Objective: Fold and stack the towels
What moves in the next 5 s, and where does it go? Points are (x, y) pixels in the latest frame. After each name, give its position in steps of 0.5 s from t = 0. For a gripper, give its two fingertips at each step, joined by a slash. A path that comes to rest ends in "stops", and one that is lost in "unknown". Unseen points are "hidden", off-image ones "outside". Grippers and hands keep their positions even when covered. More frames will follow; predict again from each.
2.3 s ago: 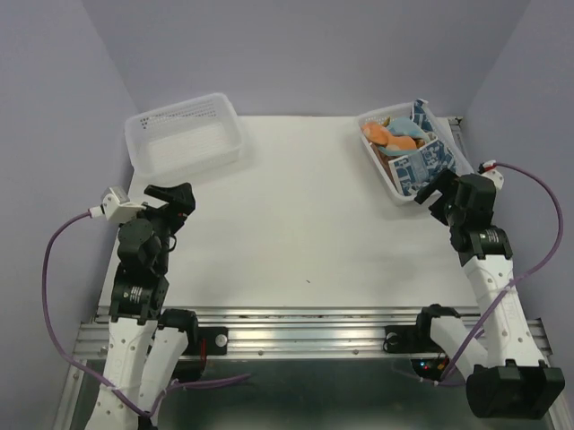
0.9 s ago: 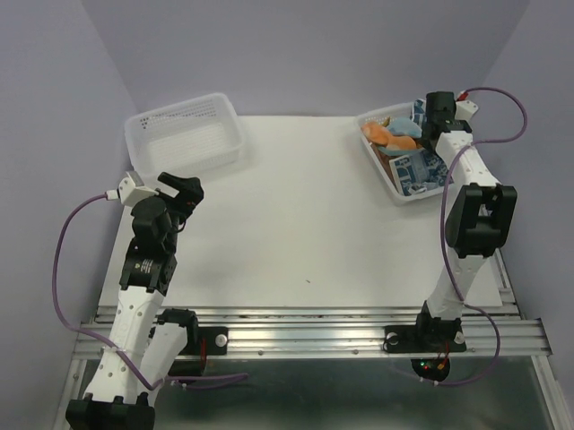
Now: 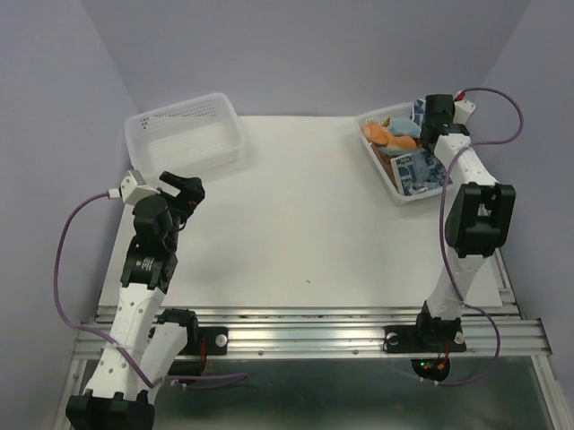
blue patterned towel: (423, 161) (447, 135) (356, 137) (286, 205) (289, 241) (295, 239) (299, 236) (306, 225) (313, 213) stops
robot's left gripper: (178, 199)/(197, 179) (184, 197)/(203, 179) (183, 199)/(201, 182) (183, 206)/(201, 187) (228, 236)/(248, 222) (244, 258)/(267, 246) (250, 237)/(264, 231) (259, 210)/(259, 210) (280, 159)/(298, 152) (270, 222)/(297, 218) (279, 251)/(304, 248)
robot's right gripper: (441, 147)/(441, 147) (482, 74)/(482, 74) (356, 71)/(356, 71) (326, 174)/(328, 174) (347, 214)/(372, 223) (345, 243)/(373, 248) (338, 243)/(365, 248) (337, 241)/(364, 246) (340, 246)/(367, 251) (355, 249)/(383, 256) (362, 251)/(369, 253)

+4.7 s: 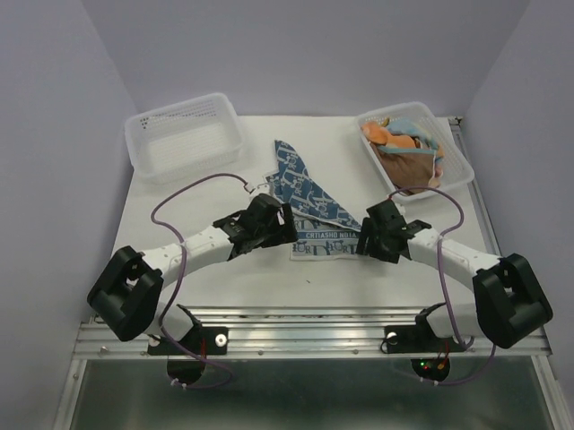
blue patterned towel: (312, 211) (312, 209) (312, 209) (312, 209) (313, 209) (305, 211) (294, 207) (296, 189) (304, 173) (304, 187) (303, 201)
robot's left gripper: (270, 239)/(297, 234) (281, 256)/(305, 253) (284, 253)/(300, 250) (288, 253)/(300, 252) (292, 255)/(293, 255) (291, 255)/(291, 255) (286, 178)/(286, 178) (257, 131)/(257, 131) (255, 123)/(255, 123) (275, 170)/(275, 170) (276, 161)/(276, 161)
robot's right gripper: (360, 252)/(380, 257) (360, 252)/(361, 253) (354, 254)/(354, 254) (355, 255)/(355, 255) (358, 259)/(358, 259) (354, 254)/(354, 254) (347, 183)/(347, 183) (358, 125)/(358, 125) (357, 113)/(357, 113) (387, 160)/(387, 160) (374, 152)/(374, 152)

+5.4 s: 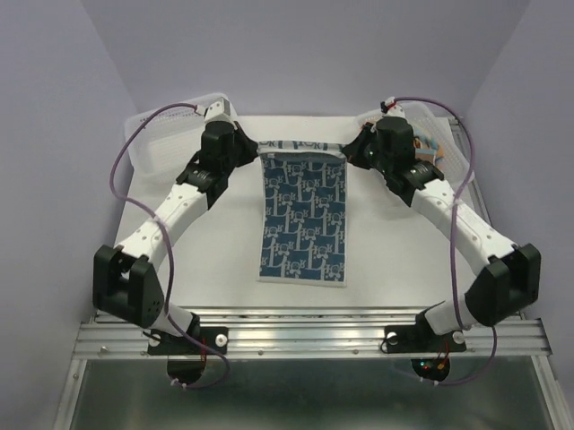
blue patterned towel: (303, 213) (302, 212) (301, 228) (302, 235) (302, 236) (301, 236) (300, 236) (300, 236) (301, 235) (301, 238) (301, 249)
robot's left gripper: (255, 143)/(255, 143) (260, 144)/(260, 144) (259, 196)/(259, 196) (259, 237)/(259, 237) (258, 254)/(258, 254) (243, 253)/(267, 244) (250, 209)/(271, 202) (260, 203)/(269, 200) (270, 199)/(270, 199) (268, 196)/(268, 196) (260, 229)/(260, 229)
robot's right gripper: (347, 147)/(347, 147) (338, 151)/(338, 151) (342, 200)/(342, 200) (341, 238)/(341, 238) (339, 262)/(340, 263) (330, 252)/(352, 257) (325, 208)/(351, 210) (337, 206)/(357, 207) (342, 203)/(343, 203) (340, 200)/(340, 200) (340, 229)/(340, 229)

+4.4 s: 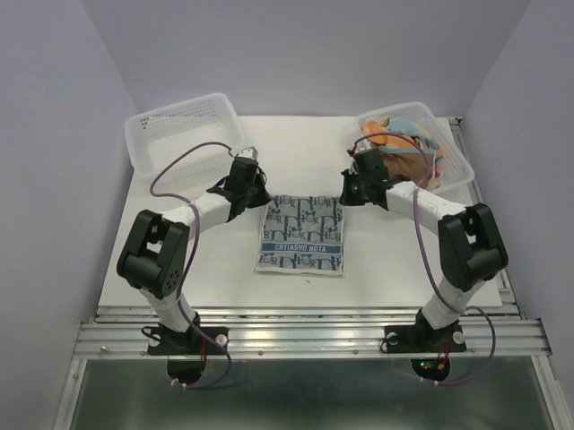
blue patterned towel: (301, 236) (301, 247) (300, 255) (300, 259) (300, 261) (306, 260) (314, 256) (312, 214) (282, 164) (252, 134) (224, 128)
robot's left gripper: (269, 197)/(269, 197) (261, 221)/(261, 221) (256, 244)/(256, 244) (252, 263)/(267, 257) (243, 264)/(265, 254) (254, 262)/(274, 258) (282, 251)/(282, 251) (286, 198)/(286, 198) (253, 136)/(253, 136) (233, 110)/(233, 110) (187, 117)/(187, 117)
robot's right gripper: (340, 201)/(340, 201) (340, 220)/(340, 220) (341, 244)/(341, 244) (335, 269)/(344, 269) (336, 268)/(353, 268) (338, 265)/(358, 265) (338, 263)/(358, 262) (341, 256)/(362, 254) (346, 249)/(368, 248) stops

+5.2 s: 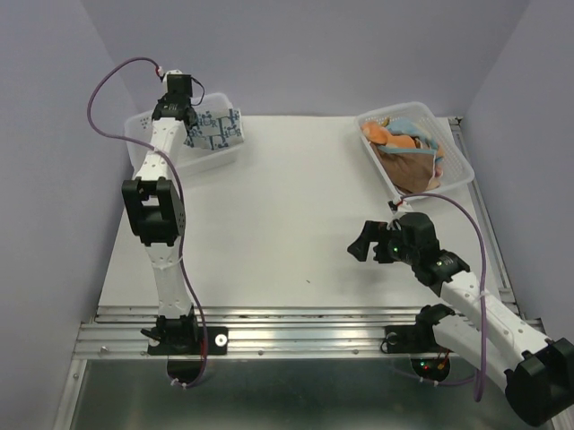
blue patterned towel: (213, 129) (200, 146) (193, 149) stops
brown and orange towel: (406, 168) (406, 168) (406, 168) (406, 168) (406, 168) (406, 168) (405, 168) (405, 158) (404, 139) (403, 120) (384, 117)
blue and orange dotted towel: (402, 139) (402, 139) (402, 139) (402, 139) (402, 139) (402, 139) (402, 139) (407, 142) (416, 147) (425, 153) (426, 153)
robot's left gripper: (180, 126)/(180, 126) (180, 145)/(180, 145) (157, 154)/(183, 146) (191, 158)/(220, 146) (209, 199)/(236, 188) (207, 202)/(233, 191) (204, 203)/(231, 191) (204, 203)/(231, 192) (205, 204)/(231, 192) stops
robot's right gripper: (347, 249)/(370, 249) (347, 249)/(371, 249) (349, 248)/(373, 249) (368, 177)/(398, 185) (392, 159)/(421, 166) (409, 167)/(415, 169) (417, 150)/(425, 152) (412, 167)/(412, 167) (424, 139)/(424, 139) (437, 72)/(437, 72) (411, 59)/(411, 59)

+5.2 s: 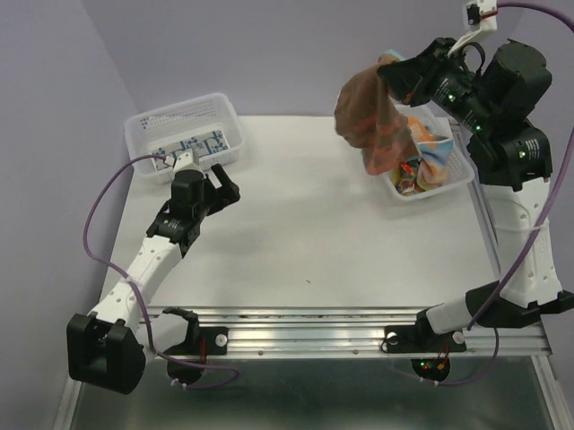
brown and orange towel: (375, 116) (283, 195) (294, 204) (295, 200) (295, 199) (295, 199) (296, 197) (298, 196) (300, 200) stops
blue and orange dotted towel: (427, 152) (409, 159) stops
robot's left gripper: (211, 198)/(237, 187) (206, 198)/(230, 184) (212, 221)/(235, 205) (215, 230)/(238, 214) (209, 234)/(232, 217) (208, 234)/(231, 217) (216, 236)/(239, 221) (243, 249)/(268, 239) (256, 247)/(275, 241) (271, 241)/(271, 241) (275, 214)/(275, 214)
robot's right gripper: (380, 66)/(380, 66) (334, 93)/(334, 93) (303, 126)/(319, 129) (271, 207)/(299, 196) (264, 275)/(285, 255) (281, 264)/(285, 260) (284, 249)/(284, 249) (333, 245)/(333, 245) (327, 246)/(327, 246) (328, 246)/(328, 246) (328, 222)/(328, 222)

